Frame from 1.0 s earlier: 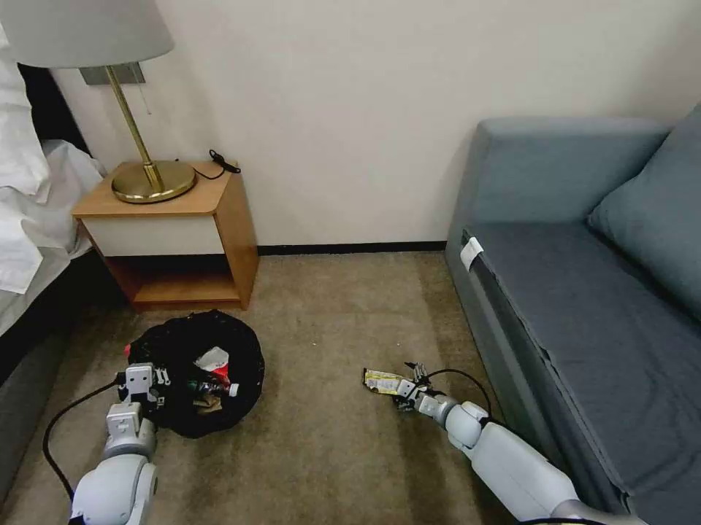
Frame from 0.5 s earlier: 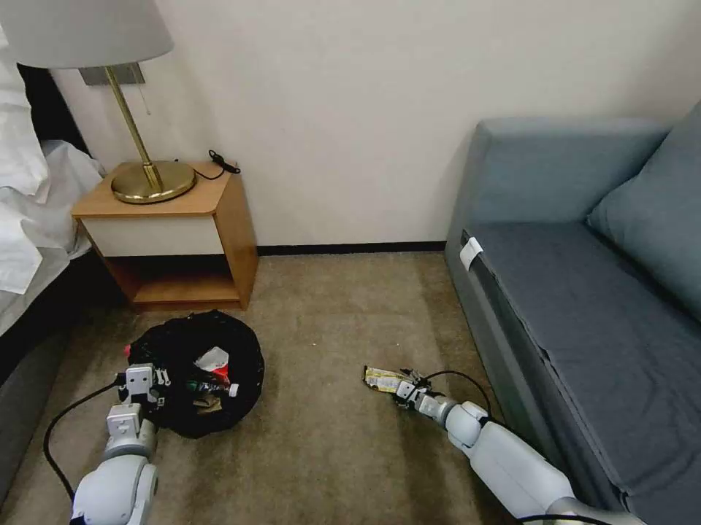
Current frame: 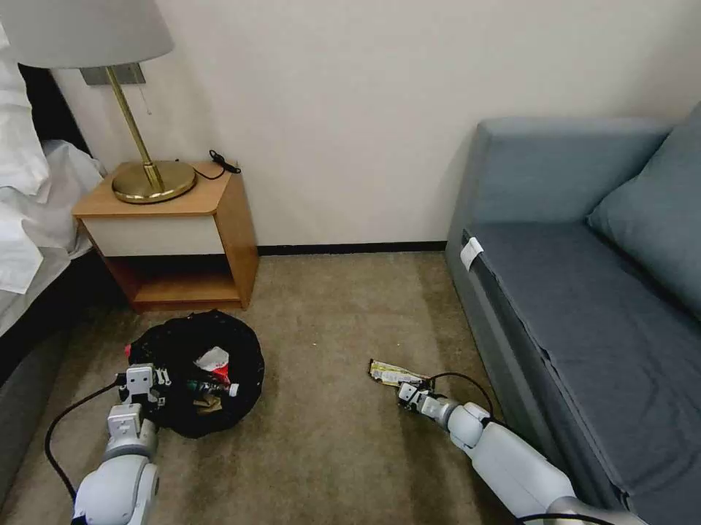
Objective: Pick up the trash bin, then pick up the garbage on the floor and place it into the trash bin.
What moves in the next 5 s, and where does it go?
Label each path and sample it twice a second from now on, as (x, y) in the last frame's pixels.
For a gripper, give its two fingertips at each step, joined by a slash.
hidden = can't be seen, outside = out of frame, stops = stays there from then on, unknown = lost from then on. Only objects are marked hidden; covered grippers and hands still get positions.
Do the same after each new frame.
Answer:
trash bin with black liner: (197, 373) (197, 373) (198, 373) (203, 371) (209, 364) (216, 358) (222, 351) (203, 345) (178, 337) (175, 345) (171, 355)
yellow foil snack wrapper: (398, 375) (398, 375) (376, 367) (344, 334) (306, 337) (268, 339) (230, 342) (216, 342) (188, 333) (183, 339) hidden
robot's left gripper: (157, 358)/(159, 358) (158, 357)/(160, 357) (159, 356)/(162, 356) (164, 351)/(167, 351) (173, 338)/(176, 338) (179, 334)/(181, 333) (184, 334)/(186, 334) (171, 335)/(173, 335) (122, 332)/(124, 331) (132, 364)/(136, 361) (104, 356)/(136, 345)
robot's right gripper: (403, 380)/(399, 388) (399, 385)/(399, 385) (382, 373)/(382, 374) (351, 339)/(350, 340) (278, 311)/(278, 312) (246, 323)/(246, 323) (241, 346)/(239, 349) (278, 323)/(262, 345) (363, 284)/(333, 310) (381, 303)/(350, 327) (388, 307)/(357, 328)

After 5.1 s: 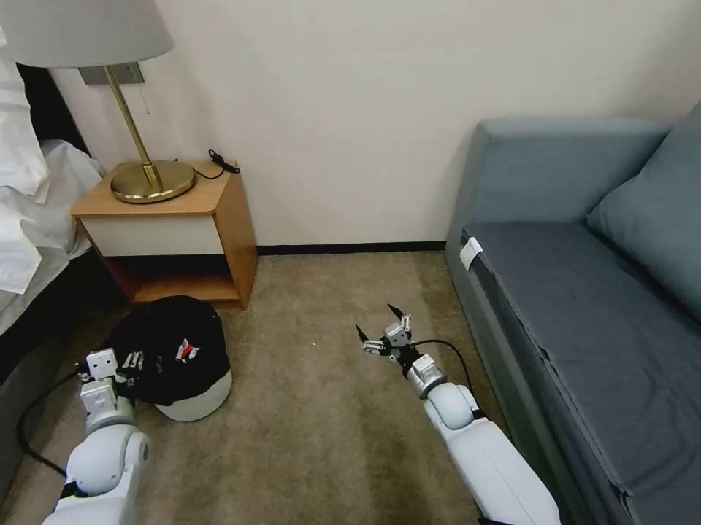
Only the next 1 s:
robot's left gripper: (90, 355)/(130, 345) (156, 316)/(208, 323) (211, 309)/(257, 320)
robot's right gripper: (392, 307)/(360, 328) (409, 308)/(375, 320) (417, 315)/(384, 322)

